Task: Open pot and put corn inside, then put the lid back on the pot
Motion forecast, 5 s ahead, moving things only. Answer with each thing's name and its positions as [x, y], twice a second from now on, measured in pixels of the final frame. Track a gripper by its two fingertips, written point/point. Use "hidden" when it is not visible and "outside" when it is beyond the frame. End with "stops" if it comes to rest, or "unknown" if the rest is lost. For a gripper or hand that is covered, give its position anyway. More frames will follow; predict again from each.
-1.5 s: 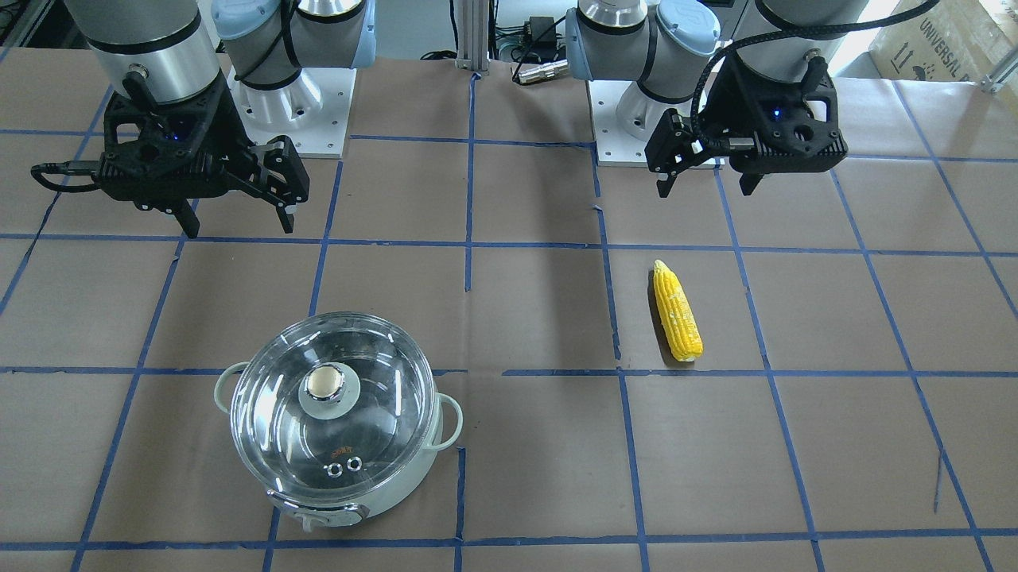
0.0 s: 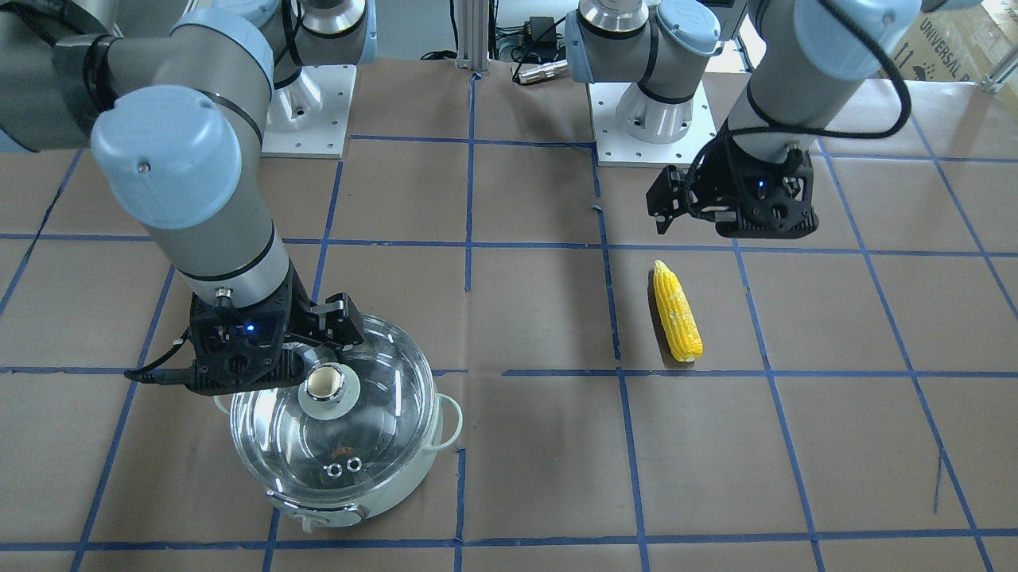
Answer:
glass pot lid with knob: [332, 405] [332, 405] [332, 405] [330, 401] [327, 396] [322, 389] [288, 326] [253, 262] [219, 202] [217, 197] [216, 193]
yellow corn cob: [678, 311] [678, 311] [677, 311] [671, 308] [664, 305] [653, 304] [560, 336] [468, 369] [378, 401] [359, 411] [341, 421]
robot's left gripper: [731, 254]/[666, 254] [725, 285]/[668, 287] [713, 313]/[660, 316] [695, 323]/[655, 325] [688, 324]/[665, 326] [661, 306]/[636, 307] [586, 283]/[565, 283] [492, 312]/[473, 310] [394, 393]/[374, 392] [350, 433]/[331, 431] [382, 417]/[319, 412]
robot's right gripper: [343, 365]/[264, 374] [358, 368]/[283, 378] [361, 380]/[291, 389] [351, 386]/[299, 393] [344, 385]/[303, 390] [333, 349]/[288, 355] [282, 246]/[233, 250] [240, 195]/[190, 197] [237, 175]/[190, 175] [228, 167]/[182, 166] [228, 166]/[182, 165]

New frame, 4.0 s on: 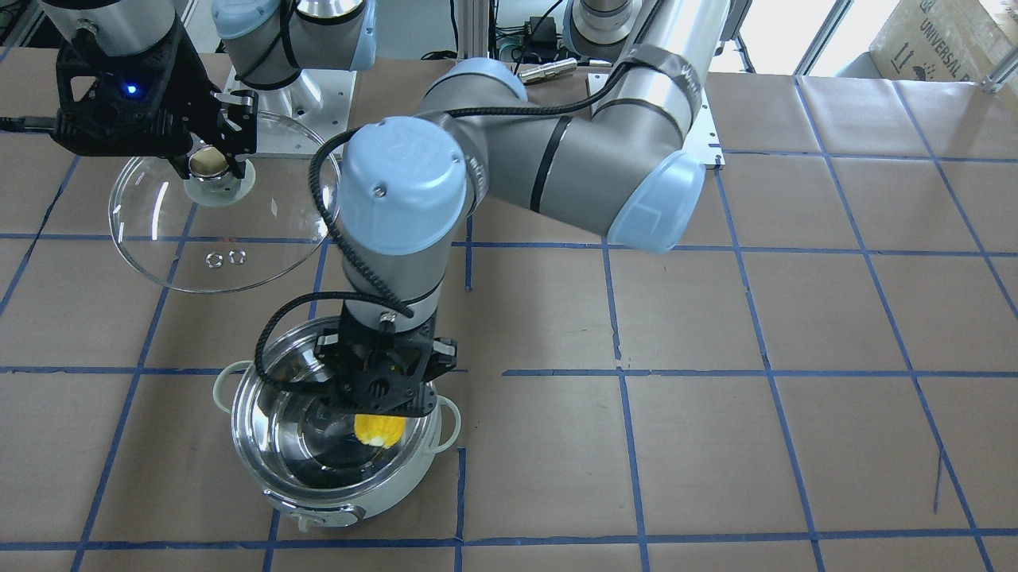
glass pot lid with knob: [219, 202] [218, 197] [216, 193] [217, 202] [240, 252] [288, 340] [315, 385] [321, 390] [326, 394] stops
yellow corn cob: [379, 400] [360, 411] [341, 421] [332, 426] stops
robot's left gripper: [397, 390]/[378, 389] [350, 433]/[331, 431] [379, 418]/[319, 414] [475, 379]/[397, 371] [633, 287]/[558, 282] [718, 201]/[644, 201] [736, 209]/[658, 209] stops
robot's right gripper: [237, 175]/[190, 176] [228, 167]/[182, 166] [228, 166]/[182, 165] [229, 179]/[182, 178] [278, 253]/[230, 257] [315, 347]/[269, 354] [329, 376]/[286, 383] [336, 379]/[294, 387] [337, 382]/[296, 390] [337, 384]/[295, 391] [345, 387]/[285, 397]

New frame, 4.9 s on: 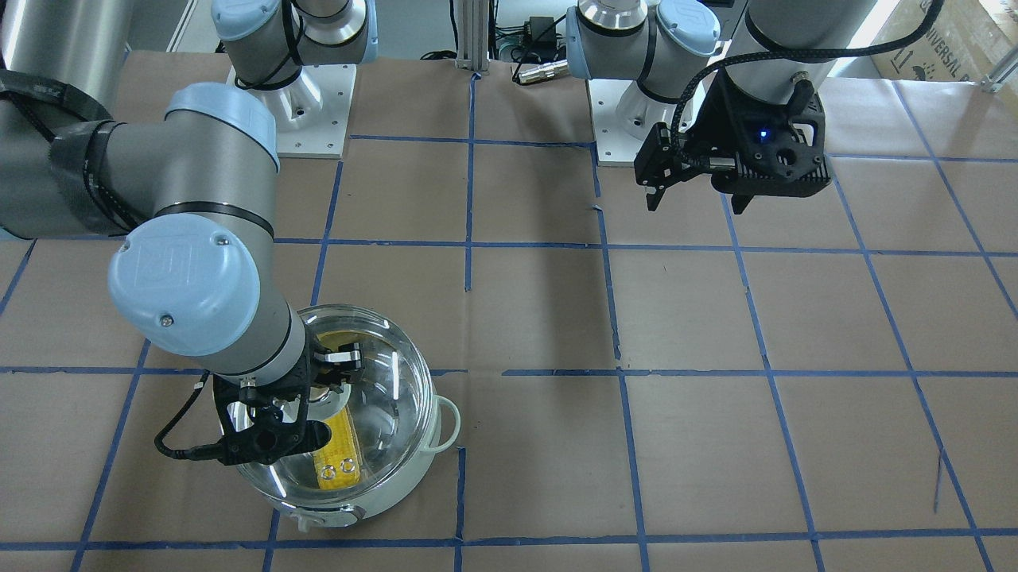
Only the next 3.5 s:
robot's right gripper: [342, 388]/[288, 396] [351, 386]/[282, 396] [355, 382]/[303, 389] [358, 380]/[308, 388] [336, 387]/[280, 395] [337, 382]/[278, 391] [355, 318]/[280, 328] [333, 243]/[245, 252]

